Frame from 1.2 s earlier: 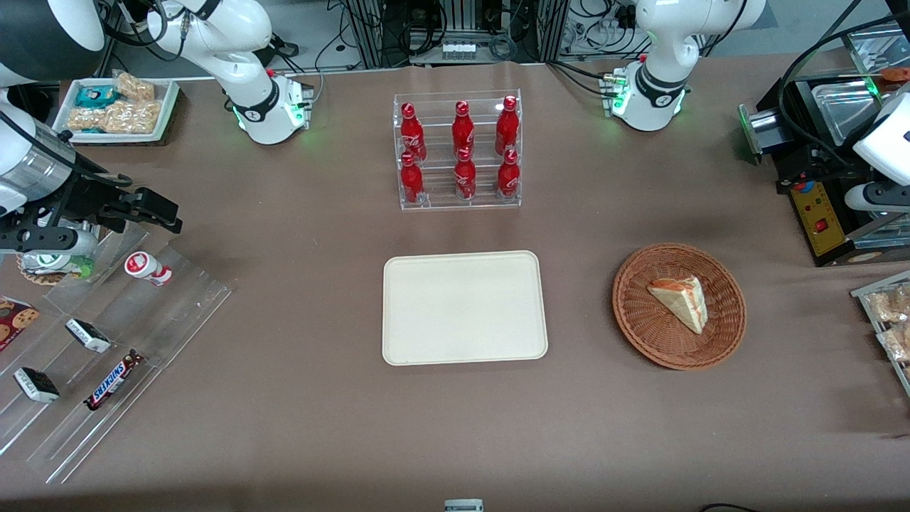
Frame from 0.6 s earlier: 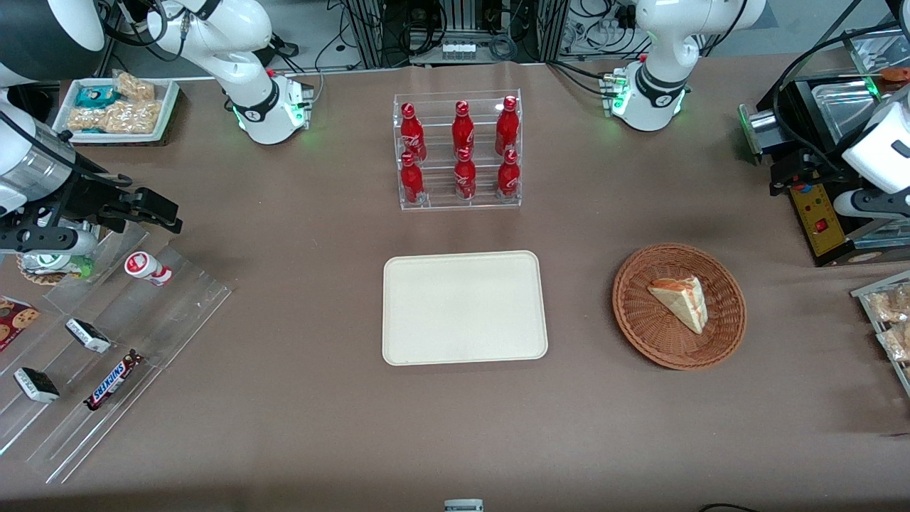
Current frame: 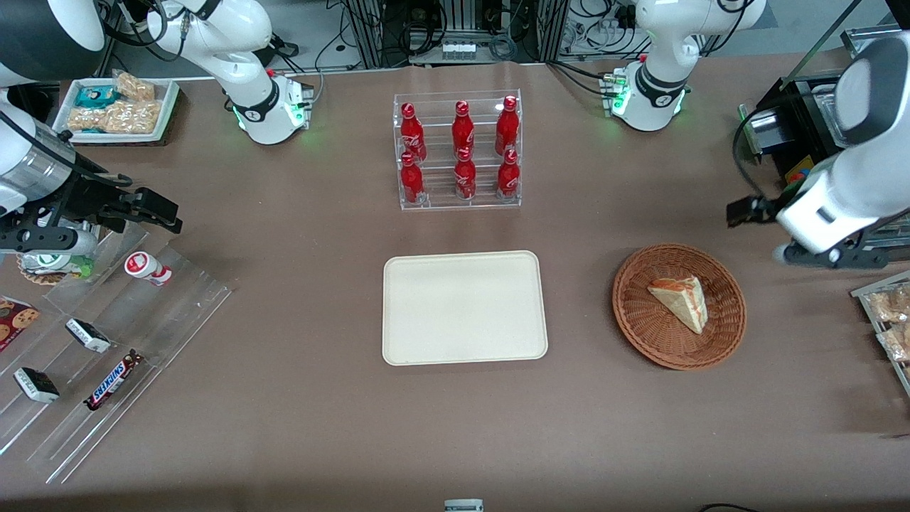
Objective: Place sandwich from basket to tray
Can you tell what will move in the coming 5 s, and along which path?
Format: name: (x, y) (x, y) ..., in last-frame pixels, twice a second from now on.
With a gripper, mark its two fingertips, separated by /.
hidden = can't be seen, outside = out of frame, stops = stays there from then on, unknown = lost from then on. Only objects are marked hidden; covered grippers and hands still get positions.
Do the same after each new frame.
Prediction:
triangular sandwich: (682, 302) (682, 302) (682, 302) (682, 302) (682, 302) (654, 302) (607, 304) (544, 312) (485, 320) (475, 315) (471, 311)
gripper: (733, 222)/(787, 225) (687, 268)/(733, 264) (690, 287)/(726, 268) (692, 303)/(712, 273) (684, 305)/(699, 280) (680, 296)/(686, 287) (625, 288)/(630, 284) (532, 302)/(538, 300) (482, 300)/(488, 299) (473, 300)/(479, 299) (458, 301)/(488, 296)

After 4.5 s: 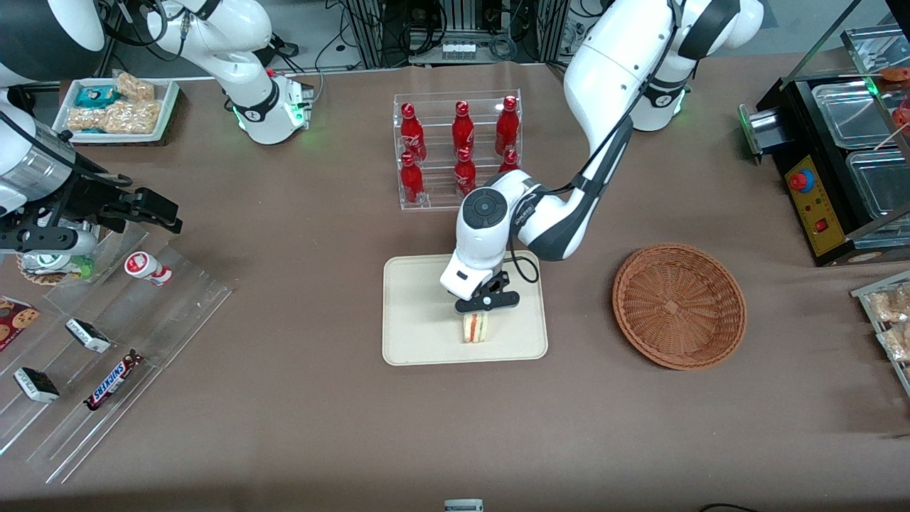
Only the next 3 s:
gripper: (474, 300)/(479, 299) (459, 302)/(487, 297) (499, 291)/(544, 277) (592, 298)/(634, 276) (665, 268)/(711, 251) (724, 222)/(775, 214) (768, 199)/(827, 201)

